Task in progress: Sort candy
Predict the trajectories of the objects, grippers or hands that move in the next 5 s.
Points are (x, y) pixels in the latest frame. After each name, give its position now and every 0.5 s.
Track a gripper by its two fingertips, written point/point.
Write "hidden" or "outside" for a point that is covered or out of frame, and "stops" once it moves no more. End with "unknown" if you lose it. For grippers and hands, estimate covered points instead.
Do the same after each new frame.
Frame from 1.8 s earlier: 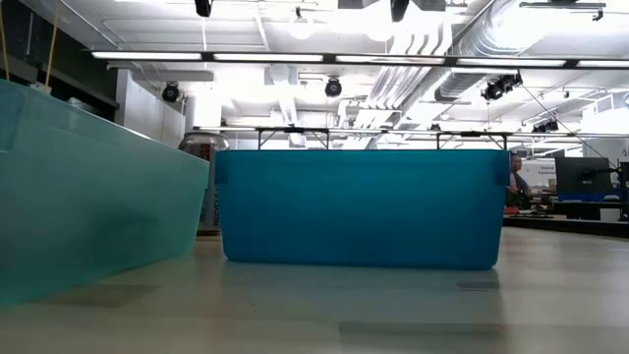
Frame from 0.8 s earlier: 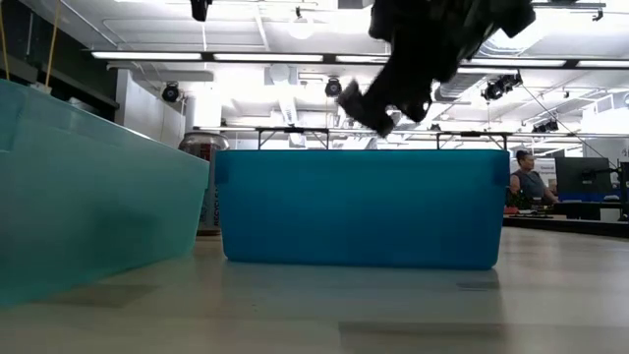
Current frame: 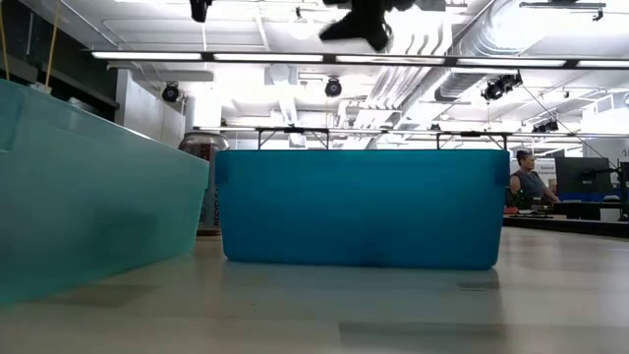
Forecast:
robot's left gripper: outside outside (257, 24)/outside (241, 62)/(252, 40) (140, 144)/(161, 147) (119, 189)/(138, 196) (114, 193)/(128, 199) (117, 202)/(117, 202) (119, 221)/(119, 221) (153, 223)/(153, 223) (155, 167)/(155, 167)
robot's right gripper: (326, 13)/(324, 44) outside outside outside (365, 55)/(368, 61) (372, 89)/(374, 95) (369, 99)/(371, 104) (369, 100)/(372, 105) stops

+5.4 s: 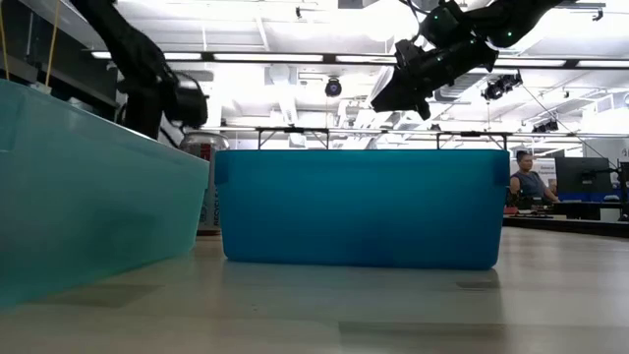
wrapped candy bar: hidden hidden hidden hidden hidden hidden hidden hidden (251, 80) (273, 47) hidden
robot's left gripper: (133, 189)/(133, 189) (122, 218)/(122, 218) (160, 219)/(160, 219) (209, 179)/(209, 179) (201, 160)/(208, 160) (156, 198)/(171, 196) (159, 216)/(173, 217) (164, 222)/(168, 224) (212, 135)/(212, 135) (278, 35)/(278, 35) outside
robot's right gripper: (372, 106)/(374, 110) (374, 108)/(376, 113) (373, 108)/(376, 112) (373, 107)/(375, 112) (374, 109)/(376, 113) (374, 109)/(376, 113) (375, 111)/(378, 115) (376, 113)/(379, 117) (375, 111)/(378, 116) (382, 20)/(380, 29) outside

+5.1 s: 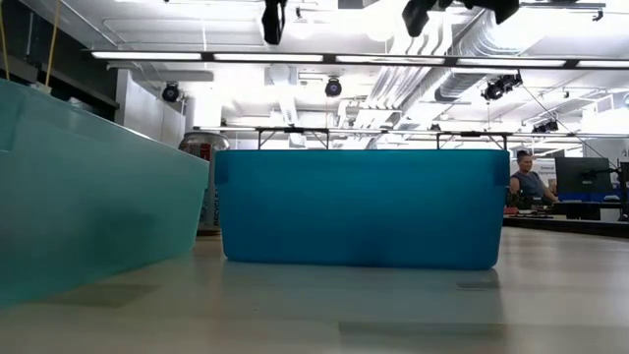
wrapped candy bar: hidden (358, 36) (405, 126) hidden hidden hidden hidden hidden hidden hidden hidden
robot's left gripper: outside (344, 23)/(344, 23) (385, 127)/(385, 127) (393, 215)/(393, 215) (382, 220)/(382, 220) (366, 170)/(359, 172) (308, 11)/outside (263, 9)/outside outside outside outside
robot's right gripper: outside outside outside outside outside outside outside outside outside outside (402, 83)/(406, 88)

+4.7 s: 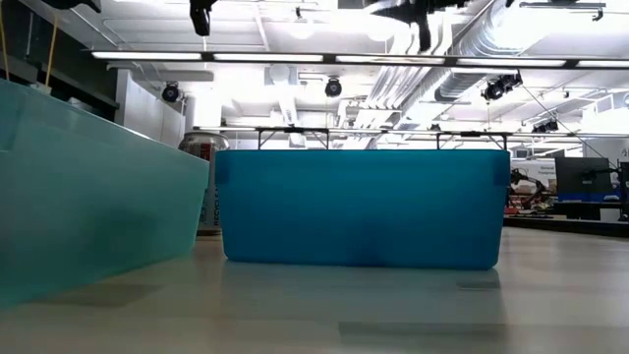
robot's left gripper: outside outside outside outside outside outside outside outside outside (249, 1)/outside (249, 4)/outside
robot's right gripper: (365, 4)/(367, 13) (432, 142)/(438, 145) (432, 204)/(439, 207) (440, 219)/(447, 221) (440, 224)/(447, 226) (446, 217)/(446, 217) (423, 135)/(423, 135) (426, 124)/(426, 124) (464, 185)/(479, 194) (440, 208)/(442, 209) (450, 224)/(450, 224)

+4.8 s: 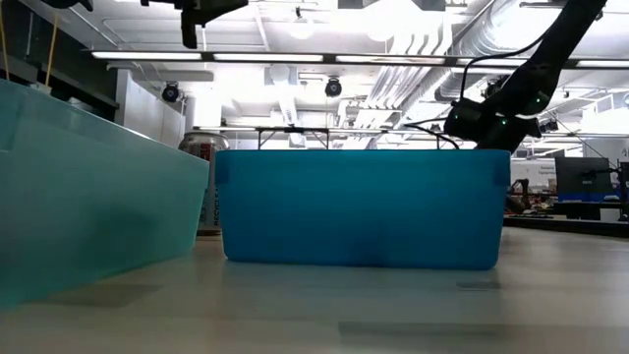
robot's left gripper: (249, 1)/outside (249, 5)/outside (249, 4)/outside (249, 7)/outside (249, 7)/outside (249, 7)/outside outside outside outside outside outside
robot's right gripper: (443, 221)/(443, 221) (481, 221)/(481, 221) (482, 185)/(482, 185) (471, 183)/(478, 184) (469, 211)/(495, 212) (481, 234)/(503, 233) (495, 201)/(496, 201) (438, 108)/(438, 108) (380, 27)/(380, 27) (391, 31)/(391, 31) (384, 150)/(384, 150)

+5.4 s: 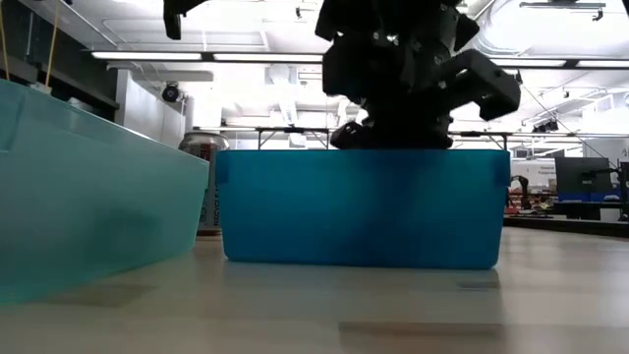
robot's left gripper: outside outside outside outside (245, 31)/(250, 13) (188, 148)/(202, 147) (136, 194)/(152, 197) (150, 194)/(161, 199) (138, 206)/(147, 213) (137, 219)/(142, 224) (161, 184)/(161, 184)
robot's right gripper: (381, 212)/(381, 212) (414, 189)/(387, 194) (394, 58)/(389, 70) (399, 35)/(399, 36) (408, 38)/(408, 38) (401, 54)/(401, 54) (395, 74)/(395, 74) (373, 87)/(373, 87) (372, 84)/(372, 84) stops

